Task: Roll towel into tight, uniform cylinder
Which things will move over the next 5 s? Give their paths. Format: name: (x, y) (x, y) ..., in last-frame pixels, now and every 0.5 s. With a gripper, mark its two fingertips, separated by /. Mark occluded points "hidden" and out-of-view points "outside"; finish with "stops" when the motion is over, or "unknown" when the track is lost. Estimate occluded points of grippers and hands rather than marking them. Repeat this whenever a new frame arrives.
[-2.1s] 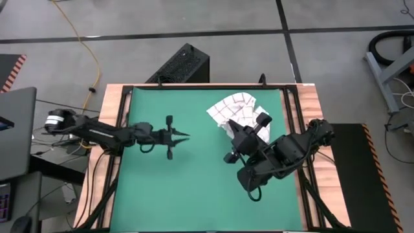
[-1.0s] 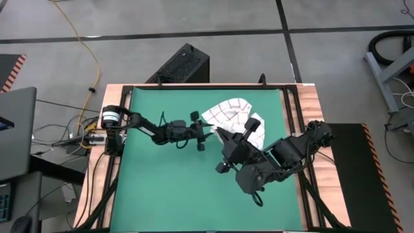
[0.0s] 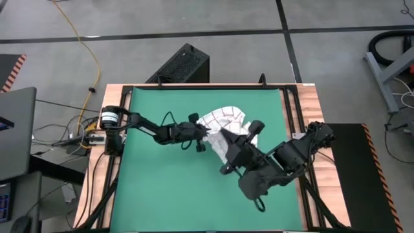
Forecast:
white checkered towel: (227, 132) (215, 134) (210, 117) (206, 100) (202, 79) (196, 46) (194, 60) (195, 79) (195, 98) (199, 113) (203, 126)
robot's left gripper: (212, 129)/(212, 129) (188, 127)/(188, 127) (149, 97)/(149, 97) (150, 83)/(150, 83) (141, 30)/(141, 30) outside (149, 34)/(149, 34) (145, 70)/(145, 70) (148, 108)/(148, 108) (148, 137)/(148, 137) (162, 166)/(162, 166)
robot's right gripper: (221, 130)/(221, 130) (228, 117)/(228, 117) (234, 94)/(234, 94) (243, 70)/(243, 70) (247, 9)/(247, 9) outside (238, 19)/(238, 19) (244, 67)/(244, 67) (232, 104)/(232, 104) (238, 142)/(238, 142) (243, 161)/(243, 161)

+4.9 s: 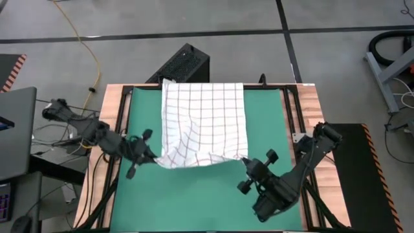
white checkered towel: (202, 125) (203, 132) (203, 138) (203, 144) (201, 148) (200, 143) (200, 137) (201, 132) (201, 130) stops
robot's left gripper: (161, 162)/(161, 162) (156, 184)/(156, 184) (146, 200)/(146, 200) (144, 206)/(144, 206) (141, 216)/(141, 216) (147, 177)/(147, 177) (152, 148)/(152, 148) (151, 124)/(151, 124) (155, 115)/(155, 115) (158, 112)/(158, 112) (157, 106)/(157, 106)
robot's right gripper: (243, 159)/(243, 159) (250, 172)/(250, 172) (262, 185)/(262, 185) (263, 191)/(263, 191) (264, 196)/(264, 196) (245, 161)/(245, 161) (238, 132)/(238, 132) (239, 118)/(239, 118) (243, 117)/(243, 117) (244, 110)/(244, 110) (247, 103)/(247, 103)

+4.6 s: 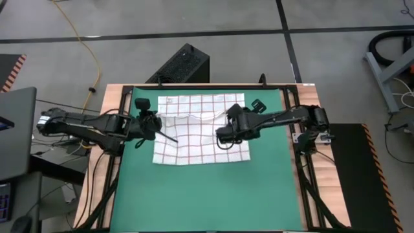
robot's left gripper: (158, 111)/(158, 111) (156, 106)/(156, 106) (152, 105)/(152, 105) (150, 106)/(150, 106) (148, 106)/(148, 106) (151, 110)/(151, 110) (153, 108)/(153, 108) (153, 106)/(153, 106) (155, 106)/(155, 106) (157, 103)/(157, 103) (159, 99)/(159, 99)
robot's right gripper: (245, 108)/(245, 108) (246, 103)/(246, 103) (247, 99)/(247, 99) (248, 99)/(248, 99) (248, 99)/(248, 99) (248, 104)/(248, 104) (250, 102)/(250, 102) (247, 100)/(247, 100) (244, 99)/(244, 99) stops

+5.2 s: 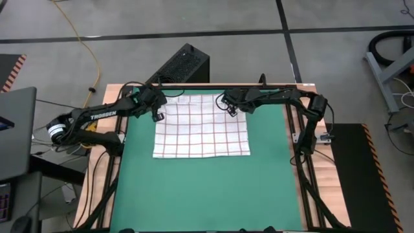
robot's left gripper: (159, 99)/(159, 99) (162, 96)/(162, 96) (160, 96)/(161, 96) (162, 94)/(163, 94) (166, 96)/(167, 98) (160, 80)/(163, 86) (174, 95)/(176, 100) (170, 99)/(171, 100) (167, 98)/(168, 99) (171, 91)/(172, 92) (166, 120)/(166, 121)
robot's right gripper: (242, 99)/(243, 99) (239, 99)/(243, 97) (234, 101)/(238, 97) (234, 102)/(237, 98) (234, 106)/(237, 103) (233, 106)/(236, 102) (222, 100)/(226, 96) (226, 100)/(229, 97) (226, 100)/(229, 97) (226, 100)/(229, 97) (225, 135)/(225, 130)

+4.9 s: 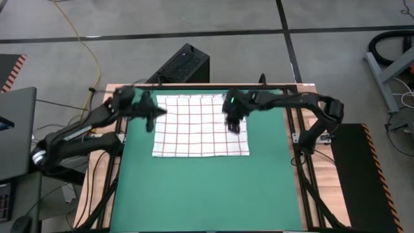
robot's left gripper: (167, 110)/(167, 111) (167, 136)/(167, 137) (168, 143)/(168, 143) (170, 152)/(170, 152) (167, 156)/(167, 156) (171, 163)/(171, 163) (163, 160)/(163, 160) (162, 165)/(163, 169) (162, 166)/(164, 169) (159, 165)/(160, 167) (154, 163)/(154, 163)
robot's right gripper: (223, 125)/(224, 120) (232, 150)/(233, 144) (240, 155)/(241, 150) stops

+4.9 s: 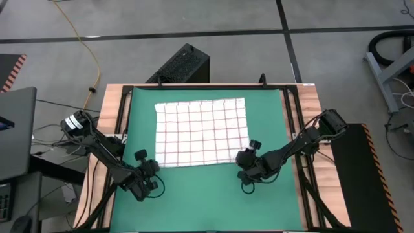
white checkered towel: (201, 133) (200, 134) (199, 134) (198, 135) (199, 134) (202, 136) (200, 137) (197, 139) (188, 139) (184, 139) (183, 139)
robot's left gripper: (156, 164)/(156, 164) (151, 159)/(151, 159) (151, 159)/(151, 159) (148, 155)/(148, 155) (159, 144)/(159, 144) (176, 146)/(176, 146) (175, 143)/(175, 143) (173, 142)/(173, 142) (172, 142)/(172, 142) (176, 148)/(176, 148) (172, 147)/(172, 147)
robot's right gripper: (237, 156)/(239, 151) (228, 161)/(230, 157) (203, 162)/(203, 161) (201, 166)/(201, 165) (197, 166)/(197, 165) (194, 165)/(194, 164) (190, 171)/(190, 170) (188, 139)/(188, 138) (173, 139)/(173, 138) (169, 134)/(169, 134) (176, 135)/(176, 134)

